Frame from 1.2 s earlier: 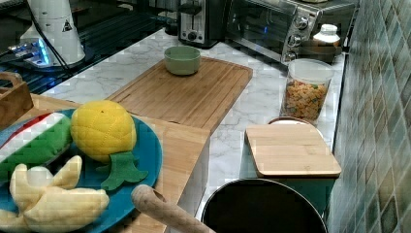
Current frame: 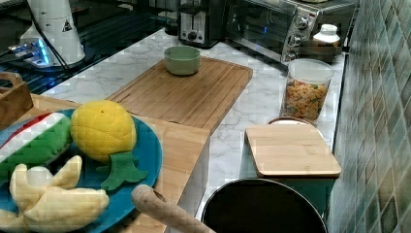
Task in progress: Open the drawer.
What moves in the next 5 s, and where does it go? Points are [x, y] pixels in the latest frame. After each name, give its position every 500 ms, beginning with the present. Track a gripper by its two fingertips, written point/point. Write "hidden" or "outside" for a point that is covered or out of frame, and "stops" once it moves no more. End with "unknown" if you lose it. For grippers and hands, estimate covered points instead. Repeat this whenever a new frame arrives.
black robot gripper: outside outside [135, 60]/[157, 50] [134, 72]/[156, 61] [134, 92]/[154, 79] [132, 110]/[152, 95] [125, 116]/[147, 103] [118, 121]/[143, 110] [119, 126]/[144, 117] [121, 131]/[145, 121] [118, 130]/[142, 120]

